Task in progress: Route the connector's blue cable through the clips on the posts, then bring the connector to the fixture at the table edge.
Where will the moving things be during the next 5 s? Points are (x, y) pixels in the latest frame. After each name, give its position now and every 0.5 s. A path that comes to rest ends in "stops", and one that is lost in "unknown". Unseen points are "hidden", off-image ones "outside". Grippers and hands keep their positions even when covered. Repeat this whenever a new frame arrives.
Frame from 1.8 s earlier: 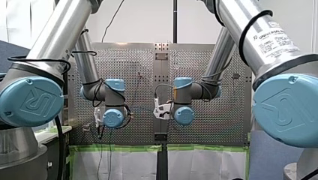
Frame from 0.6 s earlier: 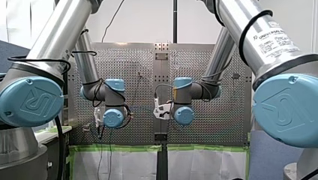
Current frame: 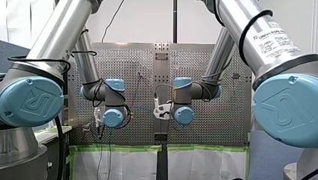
blue cable with connector: (110, 133) (110, 133) (110, 133) (110, 133) (110, 133) (110, 134) (111, 137) (111, 138) (111, 134) (110, 127) (109, 119)
robot's left gripper: (125, 110) (125, 110) (125, 110) (125, 110) (125, 110) (125, 110) (126, 113) (126, 117) (126, 111) (122, 101) (121, 86)
robot's right gripper: (170, 106) (171, 106) (171, 106) (171, 106) (170, 106) (170, 113) (170, 118) (172, 128) (169, 122) (168, 104) (171, 87)

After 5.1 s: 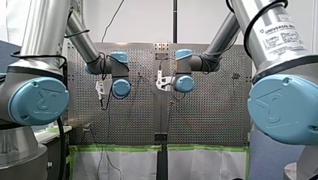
blue cable with connector: (109, 117) (109, 108) (111, 109) (113, 109) (114, 109) (115, 108) (116, 108) (117, 108) stops
robot's left gripper: (121, 83) (121, 71) (123, 74) (124, 75) (125, 76) (126, 74) (127, 78) (127, 75) (128, 78) stops
robot's right gripper: (171, 84) (175, 67) (176, 72) (178, 73) (179, 75) (180, 75) (181, 75) (182, 76) (182, 77) stops

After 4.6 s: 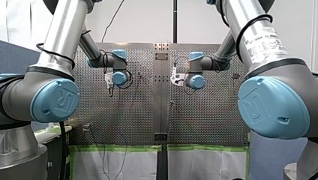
blue cable with connector: (118, 108) (120, 108) (121, 108) (122, 108) (122, 109) (123, 109) (122, 108) (121, 108) (122, 108) (125, 109) (126, 108)
robot's left gripper: (128, 76) (129, 76) (127, 75) (127, 77) (127, 79) (127, 80) (126, 83) (128, 77) (129, 79) (130, 86) (132, 78)

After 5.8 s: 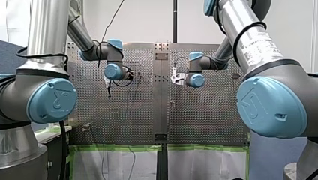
robot's left gripper: (131, 75) (132, 75) (134, 76) (133, 76) (135, 76) (143, 76) (153, 79) (155, 79) (149, 72) (147, 70) (150, 74)

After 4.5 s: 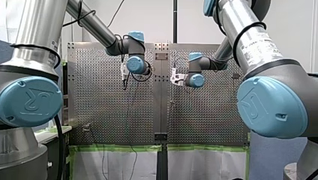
robot's left gripper: (147, 70) (150, 74) (147, 75) (148, 72) (147, 77) stops

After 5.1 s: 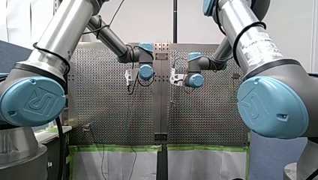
robot's left gripper: (146, 76) (147, 75) (148, 74) (149, 76) (151, 77) (150, 79) (150, 77) (150, 75) (150, 75) (152, 77) (152, 83)
robot's right gripper: (179, 80) (180, 81) (180, 81) (181, 83) (181, 83) (181, 83) (180, 83) (180, 83) (180, 84) (181, 85) (182, 88)

